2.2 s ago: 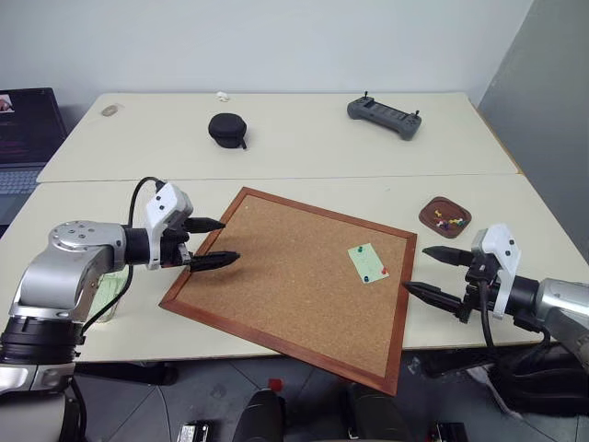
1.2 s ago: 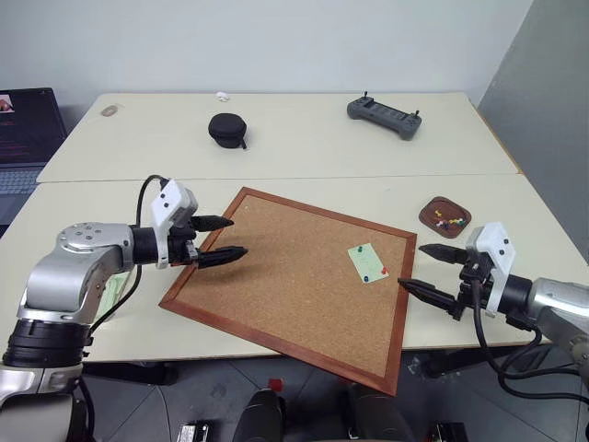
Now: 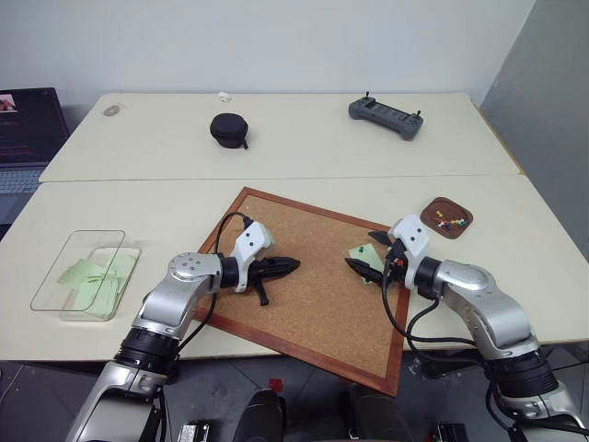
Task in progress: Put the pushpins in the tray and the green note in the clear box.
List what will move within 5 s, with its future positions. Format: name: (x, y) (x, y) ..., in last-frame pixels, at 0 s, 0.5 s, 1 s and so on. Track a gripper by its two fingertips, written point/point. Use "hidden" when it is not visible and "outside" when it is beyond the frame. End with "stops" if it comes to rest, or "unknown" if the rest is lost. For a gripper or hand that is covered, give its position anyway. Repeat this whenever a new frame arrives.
green pushpin: (360, 250) (360, 250) (360, 250) (360, 250) (359, 246) (359, 240) hidden hidden hidden hidden (456, 211)
right gripper: (367, 233)/(344, 259) (363, 237)/(346, 255) (357, 242)/(351, 250) (355, 244)/(354, 247) (355, 241)/(354, 244) (354, 236)/(353, 239) (404, 215)/(403, 218) (443, 205)/(441, 208) (452, 202)/(443, 211) (443, 208)/(427, 224) (377, 261)/(370, 273)

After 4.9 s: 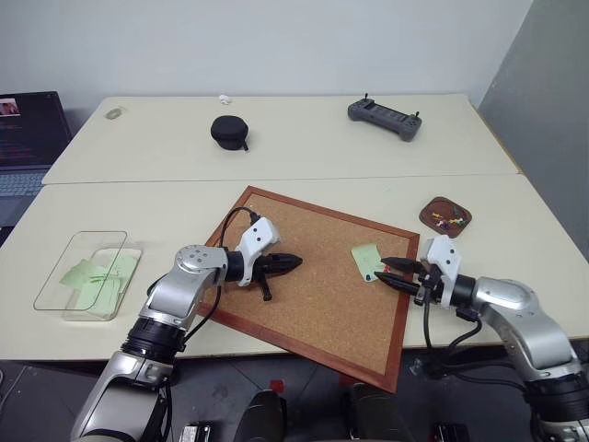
red pushpin: (387, 272) hidden hidden hidden hidden hidden (443, 202) stops
right gripper: (380, 260)/(374, 274) (377, 262)/(372, 271) (376, 264)/(375, 268) (397, 247)/(396, 250) (423, 225)/(421, 228) (449, 203)/(446, 205) (453, 200)/(434, 209) (416, 216)/(398, 229) (371, 256)/(360, 276) (363, 266)/(355, 285) (360, 268)/(359, 273)

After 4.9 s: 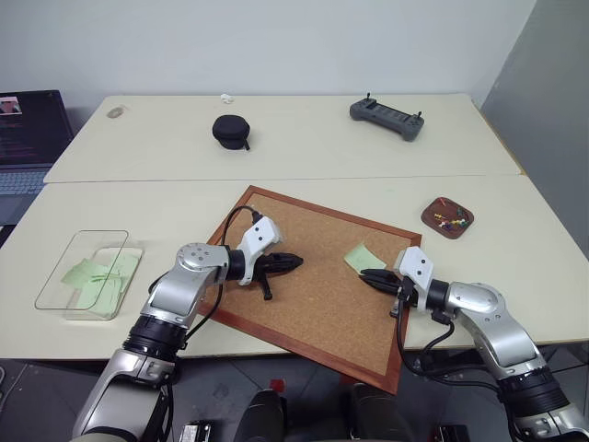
blue pushpin: hidden hidden hidden (367, 229) (359, 215) (346, 217) (344, 214) (343, 214) (351, 213) hidden hidden
green note: (365, 262) (363, 249) (361, 237) (359, 225) (357, 203) (343, 203) (339, 196) (337, 199) (353, 226) (376, 237) (376, 239)
left gripper: (304, 259)/(304, 262) (311, 243)/(311, 246) (319, 228)/(319, 230) (330, 213)/(329, 219) (343, 198)/(341, 221) (344, 188)/(336, 218) (346, 200)/(340, 212) (343, 207)/(341, 212) (357, 227)/(356, 230) (378, 235)/(378, 238) (378, 236)/(378, 240)
right gripper: (360, 272)/(359, 276) (361, 255)/(360, 260) (362, 239)/(360, 244) (361, 225)/(359, 230) (352, 210)/(351, 216) (338, 213)/(337, 219) (338, 209)/(336, 215) (337, 208)/(335, 214) (388, 196)/(387, 202) (453, 186)/(451, 191) (450, 200)/(446, 205)

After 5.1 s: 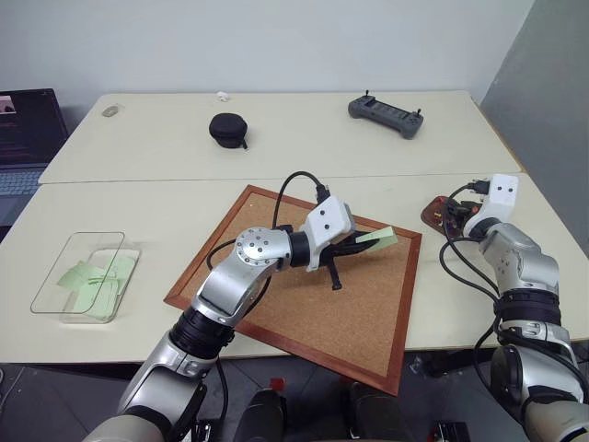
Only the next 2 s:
green note: (376, 239) (357, 221) (276, 211) (197, 242) (119, 274)
left gripper: (378, 237)/(378, 240) (359, 218)/(359, 221) (273, 202)/(278, 212) (187, 220)/(200, 239) (100, 238)/(122, 267)
right gripper: (449, 203)/(445, 207) (458, 186)/(438, 193) (421, 181)/(402, 198) (380, 194)/(366, 218) (339, 206)/(330, 239)

